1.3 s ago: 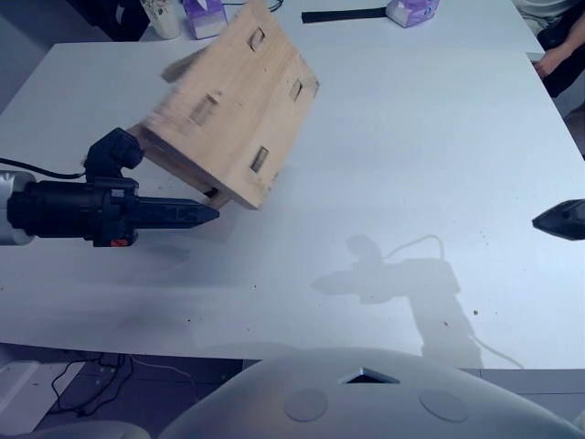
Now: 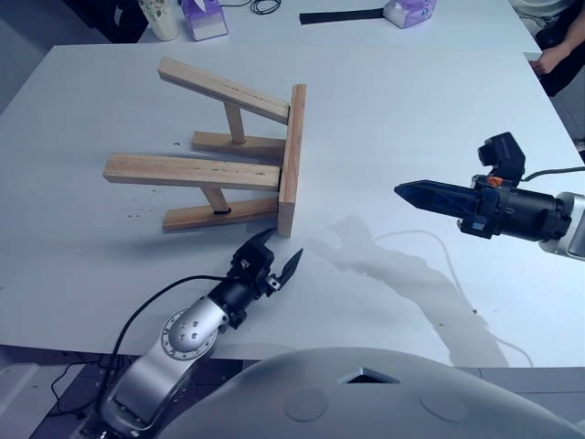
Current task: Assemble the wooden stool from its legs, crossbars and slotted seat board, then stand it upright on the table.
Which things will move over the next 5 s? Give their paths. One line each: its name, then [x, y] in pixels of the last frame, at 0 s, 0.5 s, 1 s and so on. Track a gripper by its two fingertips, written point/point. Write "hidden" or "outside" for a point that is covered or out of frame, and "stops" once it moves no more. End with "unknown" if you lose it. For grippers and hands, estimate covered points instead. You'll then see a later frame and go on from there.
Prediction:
wooden stool: [232, 152] [232, 152] [231, 145] [251, 116] [227, 80] [224, 85] [225, 104] [258, 132] [281, 146] [292, 129] [299, 117]
left gripper: [275, 229]/[303, 249] [275, 213]/[301, 228] [264, 205]/[287, 212] [256, 166]/[279, 168] [221, 118]/[235, 102] [216, 121]/[220, 100] [229, 151]/[232, 132] [250, 192]/[256, 179] [258, 210]/[265, 200] [274, 189]/[282, 176] [274, 176]/[282, 156]
right gripper: [394, 188]/[398, 192] [388, 188]/[391, 191] [380, 194]/[383, 196] [375, 197]/[378, 200] [375, 192]/[379, 194] [378, 190]/[382, 194] [378, 195]/[382, 198] [376, 196]/[380, 200] [374, 191]/[378, 195] [370, 186]/[373, 190] [371, 177]/[375, 181]

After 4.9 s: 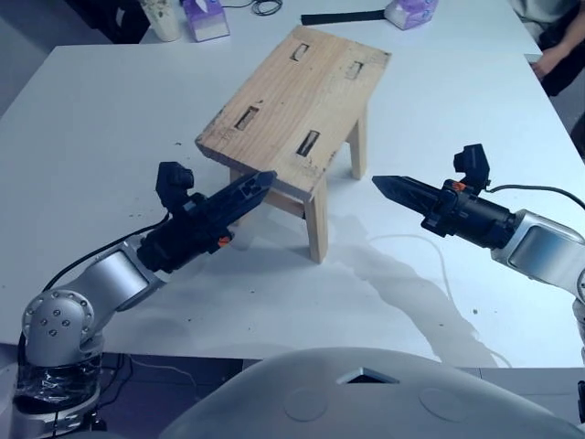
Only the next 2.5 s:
wooden stool: [293, 127] [319, 79] stops
left gripper: [270, 187]/[276, 172] [292, 134]/[306, 94] [285, 160]/[293, 120] [170, 182]/[207, 169] [173, 136]/[223, 141] [184, 146]/[231, 148]
right gripper: [372, 178]/[376, 182] [367, 174]/[370, 178] [367, 181]/[370, 185] [410, 174]/[431, 175] [441, 145]/[469, 146] [422, 151]/[450, 150]

